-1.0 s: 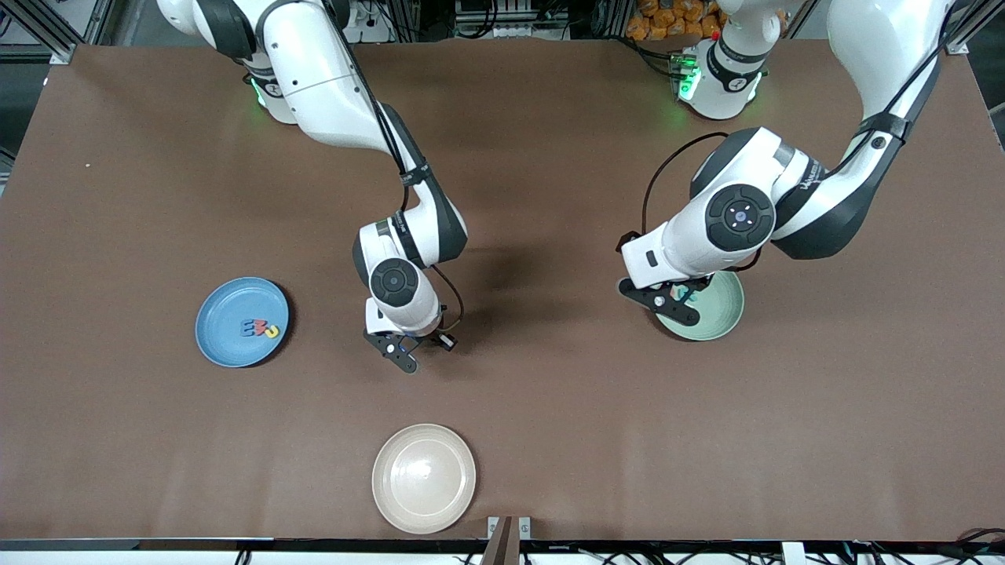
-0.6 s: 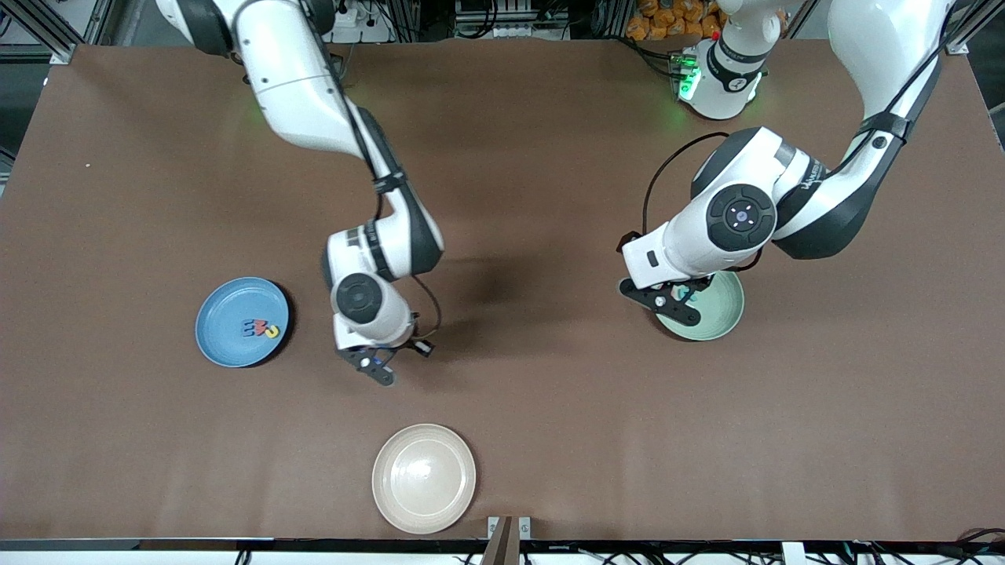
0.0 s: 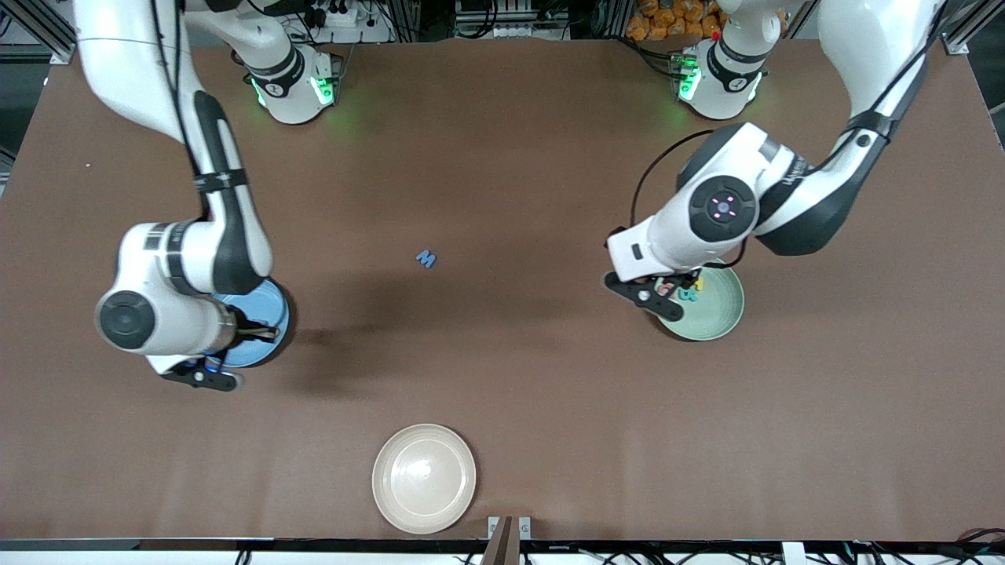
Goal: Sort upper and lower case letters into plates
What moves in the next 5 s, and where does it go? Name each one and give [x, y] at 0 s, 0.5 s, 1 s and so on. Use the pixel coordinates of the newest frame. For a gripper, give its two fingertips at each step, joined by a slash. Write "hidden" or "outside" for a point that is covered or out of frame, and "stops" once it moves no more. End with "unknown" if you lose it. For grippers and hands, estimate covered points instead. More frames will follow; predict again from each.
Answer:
robot's left gripper: [617, 256]/[662, 279] [499, 230]/[540, 253] [431, 200]/[468, 219] [415, 230]/[450, 251] [408, 240]/[438, 262] [414, 253]/[440, 271] [414, 256]/[437, 272] [412, 255]/[431, 269] [409, 249]/[426, 262] [410, 251]/[424, 261] [417, 255]/[432, 264]
robot's right gripper: [256, 329]/[268, 331] [204, 311]/[220, 312] [185, 317]/[228, 317] [119, 294]/[173, 288] [48, 246]/[114, 239] [15, 211]/[87, 203] [34, 223]/[101, 214] stops

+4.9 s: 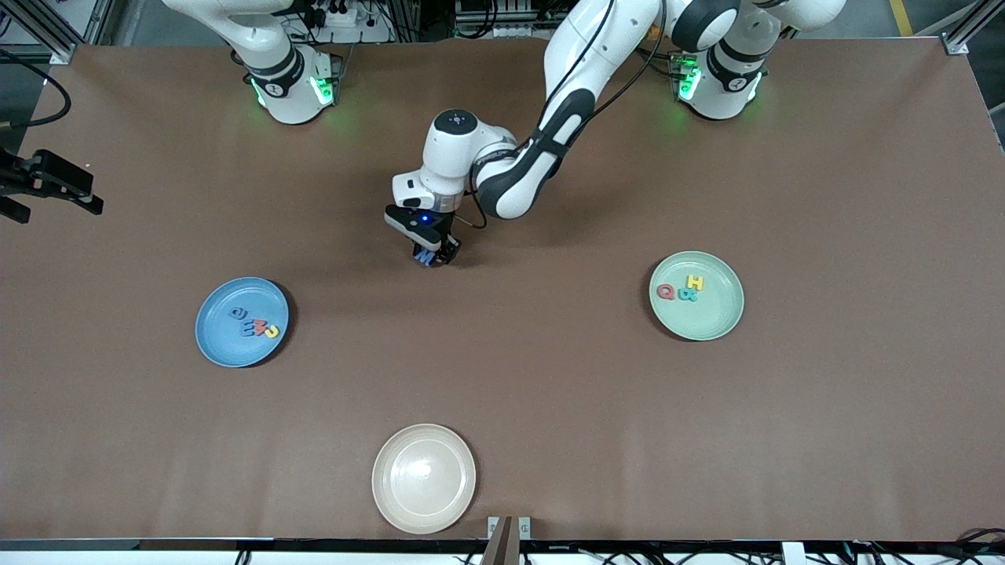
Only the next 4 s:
blue letter M: [426, 257] [471, 280] hidden hidden hidden [705, 275] stops
robot's left gripper: [415, 254]/[430, 264] [453, 273]/[468, 282] [559, 280]/[576, 289] [662, 258]/[678, 269] [685, 261]/[714, 283] [729, 287]/[776, 313] [775, 297]/[832, 320] [822, 271]/[886, 285] [872, 207]/[945, 215]

